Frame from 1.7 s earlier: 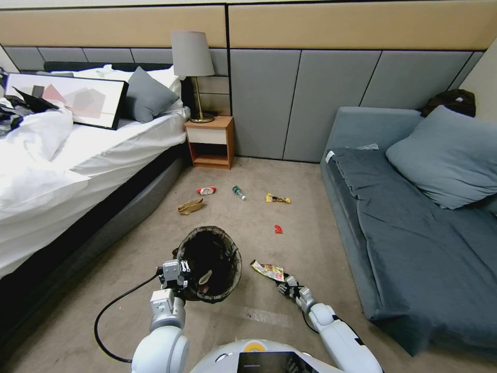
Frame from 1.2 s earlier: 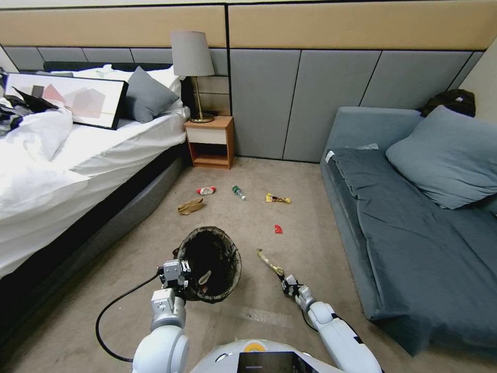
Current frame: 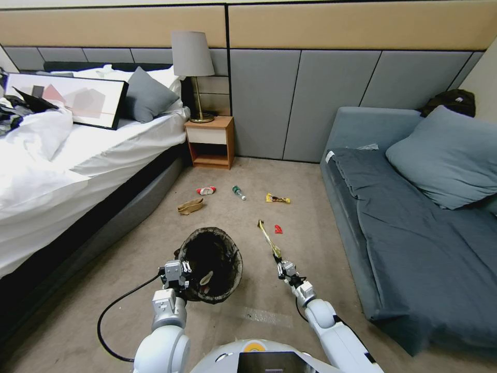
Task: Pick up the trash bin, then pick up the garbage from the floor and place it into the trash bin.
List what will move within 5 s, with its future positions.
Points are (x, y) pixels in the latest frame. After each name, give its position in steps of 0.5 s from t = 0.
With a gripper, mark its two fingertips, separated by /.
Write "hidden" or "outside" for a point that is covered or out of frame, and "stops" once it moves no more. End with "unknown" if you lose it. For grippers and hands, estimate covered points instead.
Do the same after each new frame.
black-lined trash bin: (210, 266) (210, 267) (213, 267) (215, 267) (217, 266) (218, 266) (219, 265) stops
colorful snack bag: (270, 241) (266, 211) (249, 228) (232, 244) (227, 250) (230, 249) (232, 252) (231, 261) (230, 271) (228, 275) (225, 275)
robot's left gripper: (181, 253)/(184, 253) (182, 253)/(184, 253) (186, 254)/(188, 254) (187, 253)/(189, 253) (189, 253)/(191, 252) (190, 252)/(192, 252) (191, 252)/(193, 252) (193, 252)/(195, 251) stops
robot's right gripper: (273, 259)/(273, 259) (265, 237)/(264, 237) (229, 265)/(229, 266) (224, 277)/(224, 277) (228, 274)/(227, 275) (231, 270)/(222, 280) (237, 266)/(219, 288) (238, 270)/(220, 295) (238, 280)/(221, 307) (242, 283)/(227, 312) (243, 276)/(227, 306)

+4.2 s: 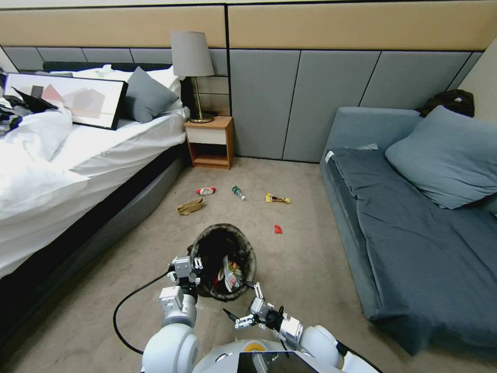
black-lined trash bin: (222, 263) (220, 262) (218, 262) (213, 263) (209, 263) stops
colorful snack bag: (230, 274) (227, 275) (223, 276) (219, 276) (215, 277) stops
small red wrapper: (278, 229) (278, 229) (278, 229) (278, 229) (278, 229) (278, 229) (278, 233) (280, 245) (284, 264) (287, 274) (287, 274)
yellow snack wrapper: (278, 199) (278, 199) (278, 199) (278, 199) (278, 199) (278, 199) (278, 201) (280, 210) (283, 223) (285, 229) (284, 228)
robot's left gripper: (194, 248)/(196, 248) (193, 248)/(195, 248) (191, 249)/(193, 249) (185, 251)/(187, 250) (180, 251)/(182, 251) stops
robot's right gripper: (240, 284)/(225, 313) (241, 281)/(226, 311) (246, 271)/(229, 301) (275, 236)/(248, 254) (304, 238)/(275, 244) (307, 243)/(279, 246) (306, 241)/(278, 245) (306, 240)/(278, 243) (305, 239)/(277, 243) (305, 237)/(276, 242) (308, 233)/(279, 237)

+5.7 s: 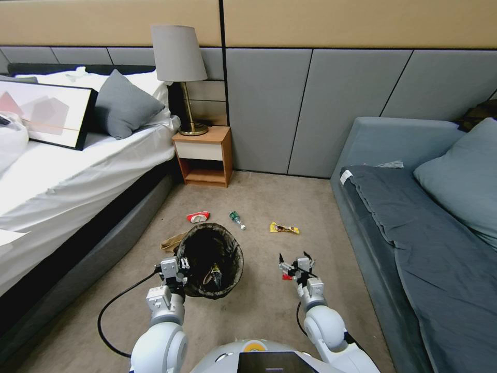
small red wrapper: (287, 274) (287, 274) (287, 274) (287, 274) (287, 274) (287, 274) (287, 274) (289, 273) (290, 273) (275, 241) (237, 242)
robot's right gripper: (303, 250)/(280, 252) (300, 272)/(279, 274) (298, 279)/(279, 282) (297, 275)/(278, 278) (296, 274)/(278, 277) (294, 271)/(277, 273) (292, 275)/(282, 277) (288, 277)/(287, 278) (290, 276)/(290, 276) (276, 247)/(276, 247) (231, 242)/(231, 242)

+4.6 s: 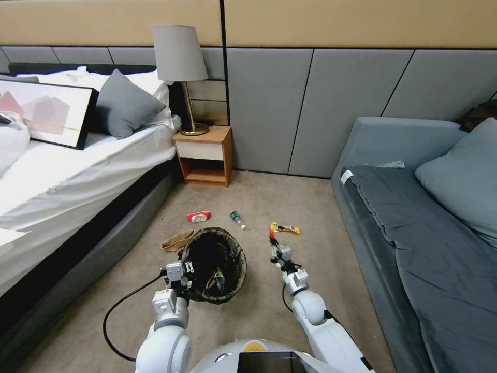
small red wrapper: (272, 235) (228, 244) (219, 259) (220, 264) (223, 267) (227, 271) (225, 272) (223, 269) stops
yellow snack wrapper: (284, 228) (284, 228) (284, 228) (284, 228) (284, 228) (284, 228) (284, 228) (284, 228) (284, 229) (286, 234) (287, 239)
robot's right gripper: (268, 234)/(267, 234) (226, 249)/(226, 249) (214, 267)/(214, 267) (220, 261)/(218, 264) (226, 253)/(214, 268) (231, 251)/(212, 274) (255, 227)/(229, 243) (300, 225)/(270, 232) (322, 239)/(293, 240) stops

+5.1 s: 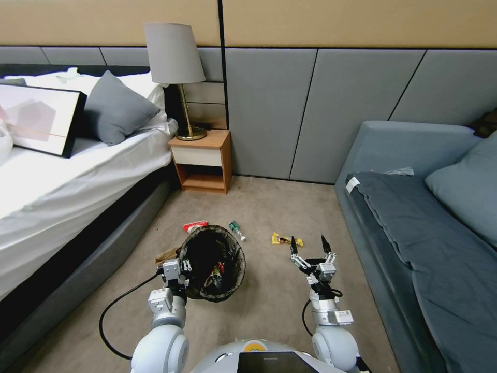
yellow snack wrapper: (287, 240) (291, 257) (296, 272) (297, 277) stops
robot's right gripper: (321, 237)/(292, 238) (320, 236)/(291, 237) (319, 231)/(290, 234) (320, 226)/(291, 229) (322, 224)/(293, 228) (310, 231)/(288, 244) (299, 271)/(290, 292) (304, 280)/(297, 300) (305, 269)/(296, 286) (302, 272)/(292, 287) (298, 279)/(293, 286)

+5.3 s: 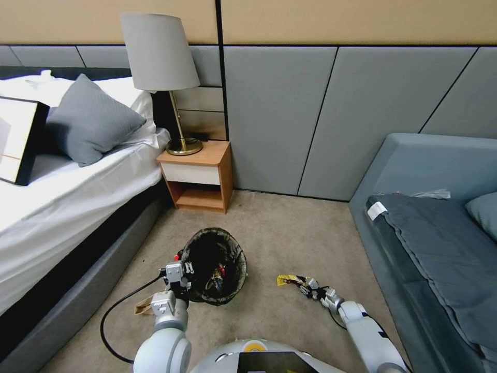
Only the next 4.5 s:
black-lined trash bin: (214, 266) (214, 266) (216, 268) (221, 270) stops
yellow snack wrapper: (294, 281) (293, 276) (282, 254) (259, 238) (241, 245) (223, 253) (222, 258) (230, 262) stops
robot's left gripper: (185, 254)/(187, 253) (185, 253)/(187, 253) (188, 254)/(190, 254) (193, 256)/(194, 255) stops
robot's right gripper: (297, 279)/(294, 282) (295, 278)/(295, 278) (285, 258)/(285, 258) (250, 233)/(250, 233) (220, 255)/(220, 255) (218, 257)/(218, 258) (226, 253)/(226, 253) (233, 249)/(222, 261) (239, 249)/(221, 270) (253, 231)/(230, 252)

